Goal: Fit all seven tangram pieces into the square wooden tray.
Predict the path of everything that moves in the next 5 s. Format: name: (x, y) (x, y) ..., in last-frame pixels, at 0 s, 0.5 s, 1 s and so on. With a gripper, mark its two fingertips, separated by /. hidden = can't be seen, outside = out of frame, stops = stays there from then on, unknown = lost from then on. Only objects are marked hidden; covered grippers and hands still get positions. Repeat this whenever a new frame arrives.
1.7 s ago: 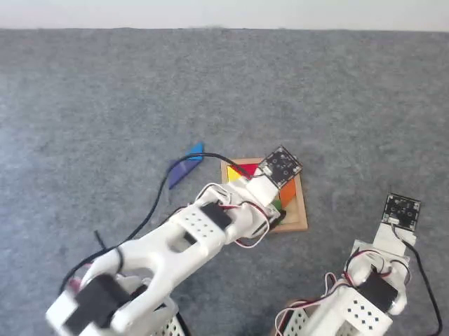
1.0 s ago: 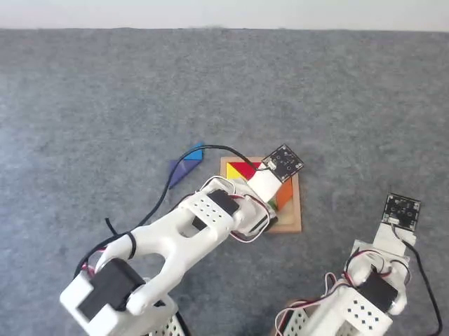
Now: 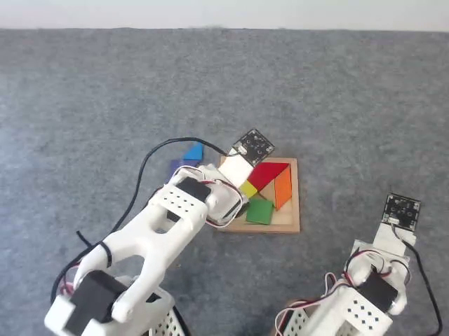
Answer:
left gripper: (226, 188)/(248, 206) (229, 185)/(251, 202) (235, 184)/(257, 199) (244, 199)/(264, 215) (252, 201)/(270, 219) (248, 196)/(268, 212) (215, 174)/(233, 188) (163, 143)/(183, 147) (184, 137)/(203, 144) (188, 148)/(208, 165) (190, 149)/(203, 159)

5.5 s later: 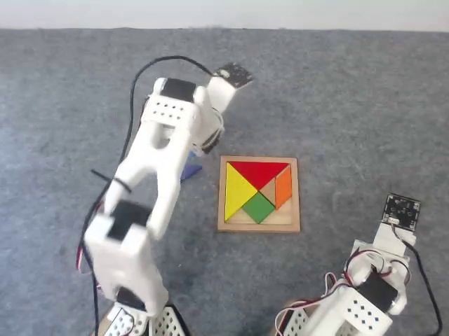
small blue triangle: (196, 146) hidden hidden hidden hidden (243, 221) stops
left gripper: (194, 140)/(208, 152) (230, 210)/(233, 223) (237, 212)/(240, 226) (233, 205)/(238, 221) (230, 199)/(236, 215) (226, 192)/(234, 210) (217, 194)/(227, 211) (193, 175)/(208, 189) (165, 149)/(183, 160) (162, 156)/(181, 166) (161, 153)/(181, 160)

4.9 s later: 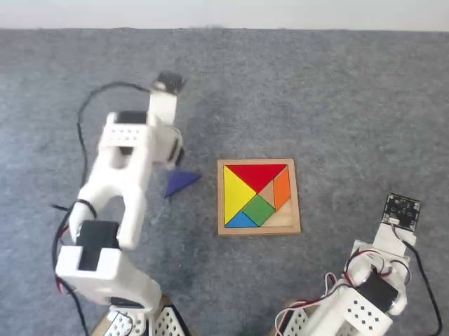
purple triangle: (180, 180) (180, 180) (180, 180) (180, 180) (179, 179) (178, 179) (176, 178) (175, 175) (182, 171) (220, 200) hidden
left gripper: (161, 151)/(181, 158) (160, 161)/(180, 166) (154, 160)/(174, 165) (152, 168)/(172, 180) (163, 170)/(182, 184) (170, 171)/(187, 186) (170, 171)/(186, 186) (169, 169)/(184, 184) (177, 166)/(193, 181) (212, 194)/(221, 212) (230, 202)/(230, 223)

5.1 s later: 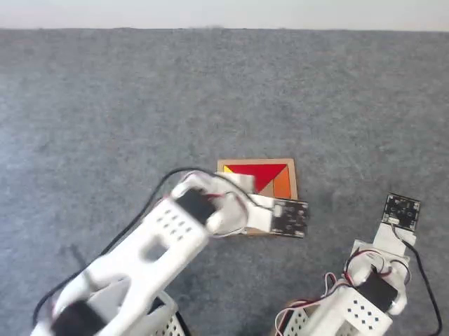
purple triangle: hidden hidden hidden (255, 202) (258, 203) (259, 205) (257, 206) (246, 200) (248, 198) (249, 196) (247, 205)
left gripper: (233, 203)/(231, 224) (242, 197)/(238, 218) (251, 191)/(244, 211) (255, 172)/(249, 191) (250, 183)/(256, 196) (247, 190)/(260, 200) (241, 192)/(253, 202) (225, 189)/(237, 199) (225, 179)/(238, 189) (226, 169)/(239, 179) (231, 177)/(244, 188)

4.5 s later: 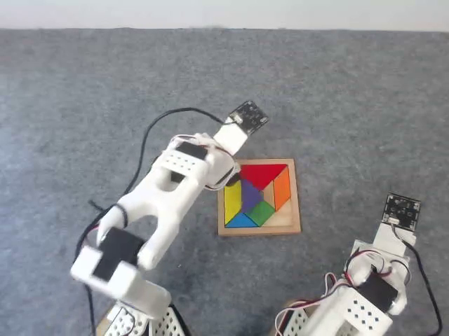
purple triangle: (249, 196) (247, 205) (246, 209) (248, 208) (252, 206) (260, 204) (265, 209) (267, 213) (274, 215) (281, 215) (282, 215)
left gripper: (226, 169)/(239, 179) (231, 177)/(244, 188) (228, 187)/(240, 198) (228, 194)/(240, 204) (236, 196)/(247, 207) (246, 197)/(257, 209) (258, 204)/(269, 216) (254, 208)/(266, 219) (252, 203)/(264, 214) (263, 197)/(275, 207) (262, 194)/(274, 204)

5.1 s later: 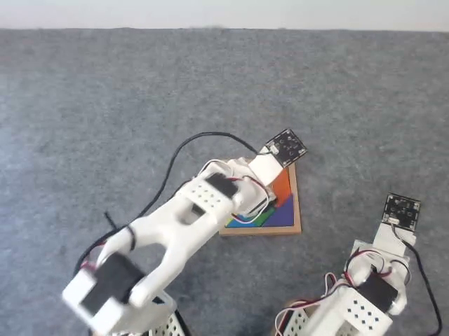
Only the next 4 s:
left gripper: (261, 193)/(273, 204) (269, 203)/(280, 214) (275, 202)/(285, 214) (214, 153)/(243, 162) (173, 158)/(203, 166) (183, 205)/(198, 209) (184, 216)/(196, 219) stops

